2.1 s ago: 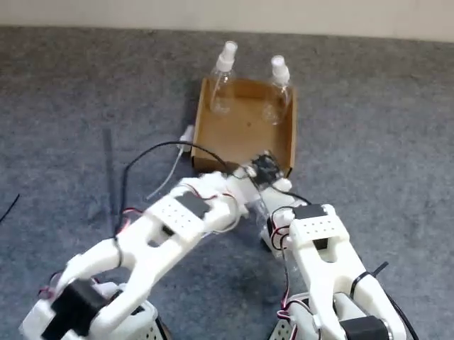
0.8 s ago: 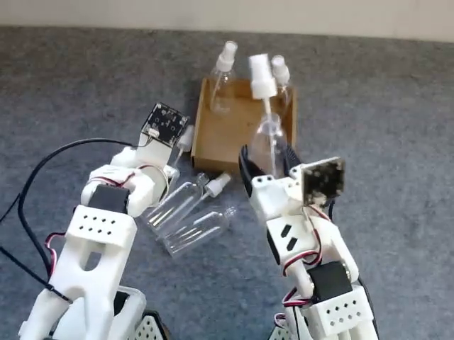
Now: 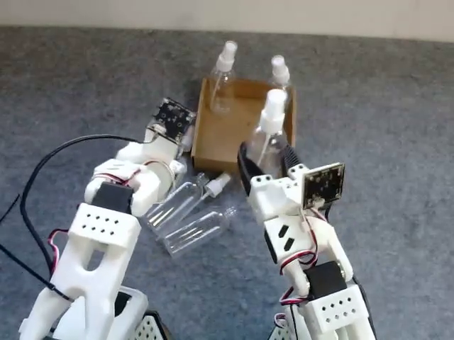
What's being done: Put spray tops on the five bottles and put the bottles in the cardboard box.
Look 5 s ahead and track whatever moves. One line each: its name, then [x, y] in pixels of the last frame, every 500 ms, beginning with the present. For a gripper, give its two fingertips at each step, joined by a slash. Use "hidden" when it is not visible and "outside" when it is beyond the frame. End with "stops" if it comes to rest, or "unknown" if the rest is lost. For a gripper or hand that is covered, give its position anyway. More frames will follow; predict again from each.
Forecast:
clear bottle with white spray top: [268, 140] [257, 145] [251, 142] [241, 142] [216, 129] [207, 125] [211, 135] [219, 128] [221, 108] [220, 99] [220, 101]
left gripper: [156, 170]/[173, 177] [199, 169]/[228, 177] [204, 167]/[236, 182] [183, 168]/[220, 182] [175, 177]/[216, 192] [181, 173]/[220, 190] [178, 168]/[216, 184] [145, 173]/[187, 184] [119, 182]/[164, 190] [116, 187]/[160, 195] [116, 187]/[160, 194]
right gripper: [243, 143]/[285, 144] [233, 148]/[276, 145] [229, 150]/[271, 147] [220, 154]/[259, 148] [195, 143]/[229, 136] [184, 137]/[217, 133] [187, 145]/[222, 141] [195, 138]/[230, 134] [201, 116]/[232, 113] [202, 105]/[231, 103] [203, 104]/[232, 102]

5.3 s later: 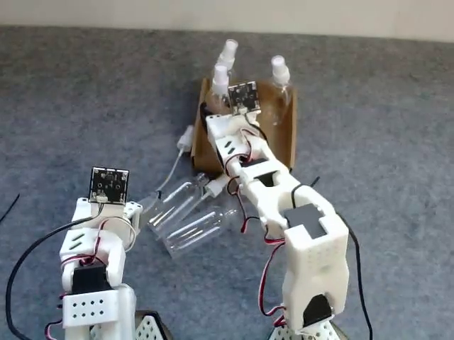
clear bottle with white spray top: [220, 101] [219, 101] [219, 102] [220, 105] [221, 108] [222, 110] [225, 111] stops
left gripper: [116, 187]/[160, 194] [116, 187]/[160, 194] [116, 187]/[160, 194] [116, 187]/[160, 194] [116, 187]/[160, 194] [116, 187]/[160, 194] [116, 187]/[160, 194] [116, 187]/[160, 194] [116, 187]/[160, 194] [104, 191]/[149, 196] [90, 190]/[135, 195]
right gripper: [204, 103]/[232, 102] [203, 105]/[232, 102] [203, 106]/[232, 104] [204, 109]/[233, 106] [205, 111]/[234, 108] [206, 112]/[236, 109] [207, 113]/[240, 110] [208, 111]/[244, 108] [213, 105]/[252, 104] [196, 165]/[232, 163] [182, 211]/[215, 210]

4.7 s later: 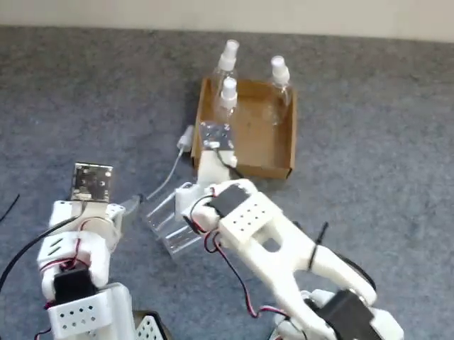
clear plastic bottle: [199, 232] [193, 239] [188, 247] [184, 261] [193, 268] [240, 270] [321, 249] hidden hidden hidden hidden
white spray top with tube: [177, 157] [177, 157] [177, 157] [177, 157] [177, 157] [177, 157] [177, 157] [177, 157] [176, 157] [165, 153] hidden
left gripper: [96, 193]/[141, 198] [85, 188]/[131, 193] [76, 178]/[123, 183] [75, 147]/[122, 150] [75, 140]/[122, 144] [78, 140]/[124, 145] [112, 142]/[154, 151] [146, 134]/[182, 142] [164, 134]/[190, 141] [173, 138]/[188, 143] [147, 149]/[158, 154]
right gripper: [183, 205]/[216, 202] [182, 214]/[214, 215] [181, 224]/[210, 229] [180, 241]/[201, 251] [191, 247]/[210, 256] [236, 245]/[257, 251] [314, 220]/[337, 226] [345, 206]/[368, 212] [348, 206]/[371, 212] [353, 208]/[376, 215] [357, 209]/[380, 217]

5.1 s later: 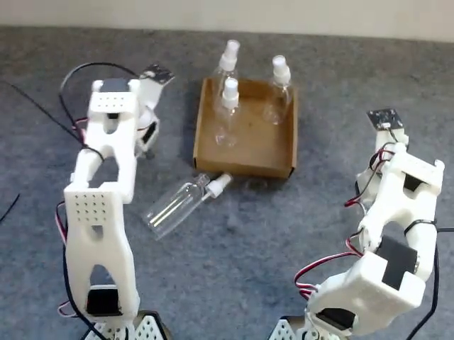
clear plastic bottle: hidden hidden hidden hidden [397, 198] [384, 191] [384, 187] hidden hidden [280, 163] [264, 172]
white spray top with tube: hidden hidden hidden hidden hidden hidden hidden [87, 145] hidden [183, 110] [208, 90]
left gripper: [140, 152]/[151, 157] [116, 164]/[128, 167] [115, 165]/[127, 168] [113, 165]/[126, 168] [114, 165]/[126, 168] [116, 164]/[128, 167] [117, 164]/[129, 168] [106, 139]/[118, 143] [120, 117]/[134, 123] [166, 100]/[185, 110] [208, 69]/[235, 83]
right gripper: [358, 210]/[380, 217] [355, 202]/[379, 209] [354, 212]/[381, 220] [353, 223]/[383, 230] [376, 198]/[404, 207] [369, 190]/[396, 198] [371, 183]/[396, 192] [359, 148]/[385, 154] [336, 135]/[364, 138] [287, 160]/[317, 156] [246, 178]/[279, 167]

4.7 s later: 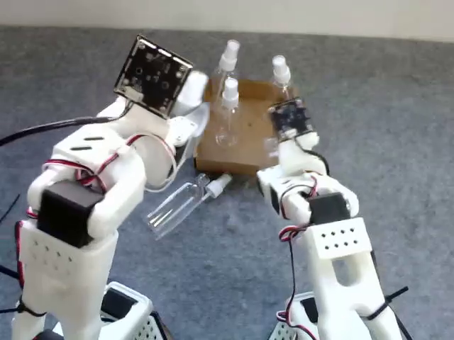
clear plastic bottle: [280, 163] [254, 178] [265, 187] [265, 188] [266, 188] [268, 189] [268, 188] [268, 188] [268, 188] [283, 156] [259, 151]
white spray top with tube: [183, 110] [224, 76] [282, 92] [285, 107] [285, 124] [281, 143] [270, 149] [261, 155] [263, 156] [286, 122] [262, 116]
left gripper: [187, 91]/[208, 103] [221, 55]/[253, 69] [281, 64]/[309, 83] [285, 80]/[312, 101] [284, 101]/[309, 119] [269, 118]/[294, 132] [237, 102]/[269, 114] [217, 93]/[252, 103] [244, 113]/[265, 122] [176, 141]/[215, 154] [178, 151]/[217, 172]
right gripper: [261, 172]/[292, 164] [236, 183]/[270, 169] [238, 187]/[270, 160] [238, 184]/[274, 164] [239, 184]/[276, 167] [240, 181]/[277, 168] [240, 175]/[276, 164] [240, 171]/[276, 160] [239, 173]/[277, 162] [256, 139]/[299, 137] [233, 139]/[276, 133]

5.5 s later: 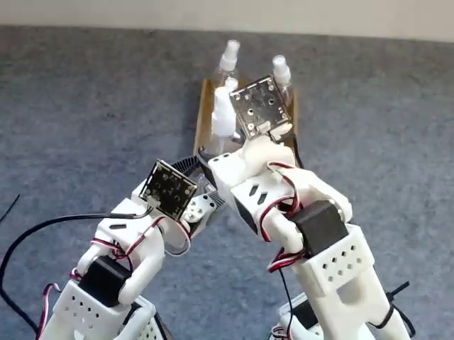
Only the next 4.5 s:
clear plastic bottle: [223, 154] [257, 137] [291, 120] [288, 121] [284, 122] [281, 123] [280, 124] [279, 124] [279, 125] hidden
white spray top with tube: [223, 120] [261, 106] [299, 92] [295, 93] [291, 94] [287, 96] [287, 96] [287, 96] [287, 96] hidden
left gripper: [204, 156]/[237, 186] [177, 151]/[213, 171] [150, 147]/[189, 157] stops
right gripper: [199, 149]/[239, 137] [238, 125]/[273, 120] [276, 102]/[306, 102] [272, 104]/[303, 103] [269, 105]/[299, 104] [265, 107]/[296, 106] [265, 106]/[297, 106] [264, 106]/[298, 106] [264, 108]/[299, 107] [264, 110]/[301, 109]

